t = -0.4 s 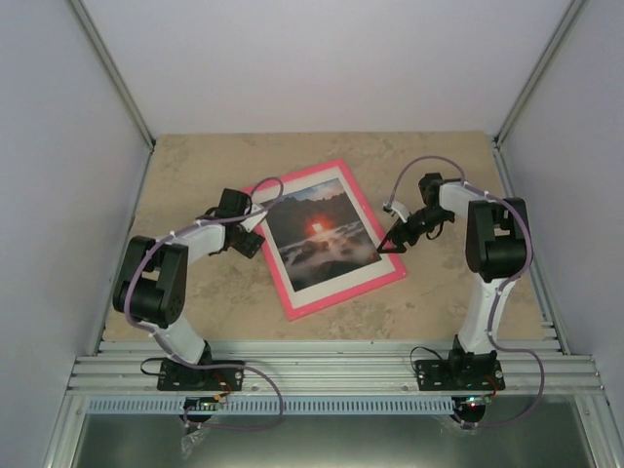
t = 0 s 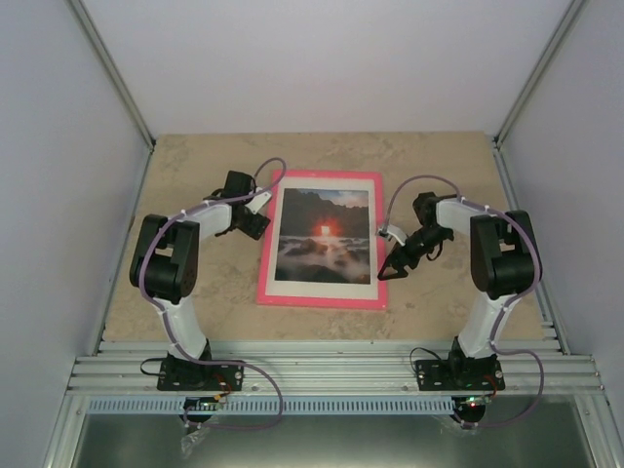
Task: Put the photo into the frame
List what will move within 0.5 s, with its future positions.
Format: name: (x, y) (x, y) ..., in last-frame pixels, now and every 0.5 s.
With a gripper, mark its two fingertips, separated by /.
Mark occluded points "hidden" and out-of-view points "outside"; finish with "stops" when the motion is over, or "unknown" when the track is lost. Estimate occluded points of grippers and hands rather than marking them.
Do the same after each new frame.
robot's right gripper: (379, 278)/(386, 266) (388, 258)/(400, 241)

